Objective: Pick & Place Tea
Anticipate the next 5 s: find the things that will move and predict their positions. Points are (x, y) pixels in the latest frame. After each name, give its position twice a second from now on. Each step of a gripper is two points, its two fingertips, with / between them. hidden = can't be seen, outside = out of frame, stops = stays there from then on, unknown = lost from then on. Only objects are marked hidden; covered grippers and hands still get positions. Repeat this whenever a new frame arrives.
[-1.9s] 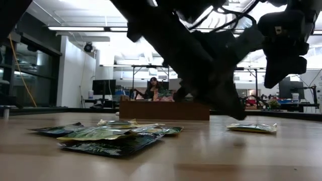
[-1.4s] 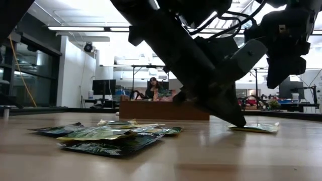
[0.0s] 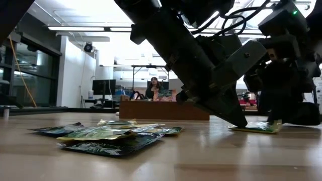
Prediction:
green and yellow tea packet: (255, 128) (257, 126) (260, 125) (255, 112) (225, 59) (200, 40) (178, 32) (161, 27) (159, 28) (159, 35) (153, 53)
robot's left gripper: (227, 157)/(227, 157) (231, 158)/(231, 158) (225, 131)/(226, 132) (176, 80)/(176, 81) (163, 49)/(162, 48) (152, 24)/(151, 21) (157, 25)/(152, 14) (158, 29)/(153, 13) (157, 27)/(156, 24) (156, 28)/(156, 28) (145, 56)/(145, 56)
robot's right gripper: (263, 120)/(271, 134) (265, 131)/(265, 131) (268, 134)/(268, 134) (259, 115)/(259, 115) (227, 50)/(227, 50) (194, 20)/(194, 20) (173, 21)/(173, 21) (163, 20)/(163, 20) (163, 22)/(163, 22) (162, 16)/(164, 19) (194, 1)/(198, 9)

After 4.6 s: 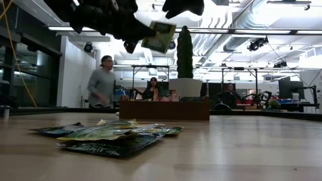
green and yellow tea packet: (158, 37) (152, 57) (145, 77) (140, 89) hidden hidden hidden hidden hidden hidden hidden
robot's left gripper: (155, 33)/(155, 33) (143, 60)/(143, 60) (138, 81)/(138, 81) (139, 85)/(139, 85) (138, 87)/(140, 83) (141, 71)/(141, 68) (130, 43)/(130, 43) (74, 47)/(74, 47) (65, 92)/(65, 92) (79, 102)/(79, 102) (84, 100)/(84, 100)
robot's right gripper: (164, 12)/(166, 18) outside/(201, 4) outside outside outside outside/(200, 1) (186, 7)/(196, 21) (167, 5)/(187, 25) (157, 36)/(182, 56) (150, 67)/(178, 91) (167, 94)/(195, 115)

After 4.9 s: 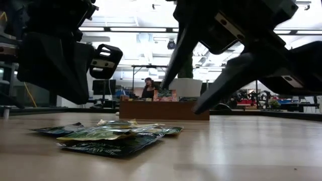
green and yellow tea packet: (98, 133) (98, 133) (106, 134) (114, 135) (115, 135) (113, 134) (111, 133) (126, 94) (141, 54) (156, 48) (172, 64)
black tea packet: (113, 144) (113, 144) (123, 142) (132, 140) (131, 140) (127, 140) (124, 139) (137, 99) (151, 58) (166, 51) (182, 65)
black tea packet: (60, 130) (60, 130) (63, 129) (64, 129) (64, 129) (64, 129) (64, 129) (67, 128) (69, 127) stops
robot's left gripper: (84, 100)/(84, 100) (87, 99)/(87, 99) (102, 142)/(102, 142) (103, 158)/(103, 158) (101, 158)/(101, 158) (100, 159)/(100, 159) (91, 152)/(91, 152) (75, 107)/(75, 107) (86, 80)/(86, 80) (98, 72)/(98, 72) (139, 48)/(129, 38)
robot's right gripper: (165, 91)/(193, 113) (159, 96)/(185, 115) (161, 97)/(189, 117) (155, 96)/(181, 115) (128, 122)/(156, 144) (132, 127)/(148, 139) (137, 132)/(139, 133) (139, 132)/(139, 132) (154, 38)/(154, 38) (171, 42)/(171, 42) (187, 65)/(187, 65)

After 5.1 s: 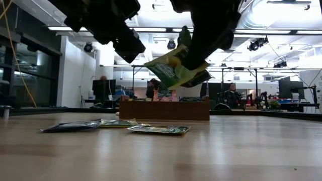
green and yellow tea packet: (175, 67) (166, 60) (162, 60) (159, 59) (158, 59) (156, 58) (152, 62) (143, 54) (142, 64) (142, 79) (142, 88)
black tea packet: (185, 68) (175, 63) (171, 62) (167, 61) (166, 60) (165, 60) (142, 108) (137, 120) stops
robot's left gripper: (143, 49)/(132, 35) (155, 52)/(148, 33) (162, 41)/(158, 21) (163, 50)/(160, 31) (163, 52)/(161, 38) (162, 45)/(162, 45) (160, 46)/(160, 46) (151, 36)/(151, 36) (133, 52)/(133, 52) (141, 72)/(141, 72) (145, 74)/(145, 74)
robot's right gripper: (189, 67)/(189, 67) (179, 61)/(179, 61) (171, 61)/(171, 61) (168, 59)/(168, 59) (167, 59)/(167, 59) (167, 59)/(167, 59) (169, 59)/(171, 61) (192, 63)/(195, 67) (208, 53)/(213, 59) (203, 48)/(209, 56) (201, 47)/(208, 55)

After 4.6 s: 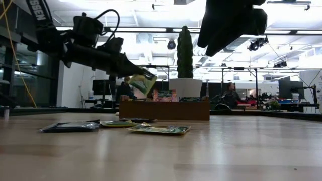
green and yellow tea packet: (142, 82) (141, 89) (141, 97) (140, 103) stops
black tea packet: (137, 120) (137, 120) (137, 120) (137, 120) (137, 120) (138, 121) (140, 121) (141, 122) (137, 124) (134, 125) (133, 125)
black tea packet: (70, 127) (70, 127) (70, 127) (70, 127) (70, 127) (70, 127) (69, 127) (66, 127) (56, 128) (45, 129) (43, 129)
green and yellow tea packet: (119, 124) (119, 124) (119, 124) (119, 124) (119, 124) (117, 124) (113, 124) (109, 124) (99, 125) (89, 125) (86, 125)
robot's left gripper: (143, 72)/(143, 72) (145, 75)/(145, 75) (143, 80)/(144, 79) (143, 77)/(145, 74) (139, 76)/(139, 76) (135, 99)/(135, 99) (130, 116)/(130, 116) (130, 128)/(130, 128) (130, 126)/(130, 126) (128, 125)/(128, 125) (128, 125)/(128, 125)
robot's right gripper: (202, 47)/(209, 55) (201, 47)/(208, 55) (200, 47)/(207, 55) (201, 47)/(208, 55) (224, 53)/(230, 59) (221, 46)/(229, 54) (219, 44)/(227, 52) (215, 41)/(224, 50) (199, 60)/(200, 66) (180, 91)/(175, 86) (174, 123)/(165, 114)

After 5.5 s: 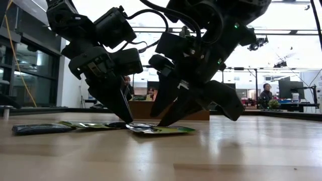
black tea packet: (131, 125) (132, 126) (133, 126) (135, 126) (136, 126) (138, 126) (138, 126) (138, 126) (138, 99) (139, 30) hidden
robot's left gripper: (129, 124)/(129, 124) (126, 127)/(126, 127) (126, 127)/(126, 127) (129, 125)/(129, 125) (129, 125)/(129, 125) (128, 125)/(128, 125) (128, 124)/(128, 124) (123, 126)/(123, 126) (123, 97)/(123, 97) (123, 77)/(123, 77) (138, 41)/(138, 41)
robot's right gripper: (162, 132)/(153, 123) (167, 133)/(158, 123) (172, 137)/(161, 126) (160, 147)/(150, 135) (164, 145)/(158, 135) (168, 149)/(164, 140) (170, 152)/(168, 148) (165, 147)/(165, 147) (167, 128)/(167, 128) (147, 20)/(147, 20) outside

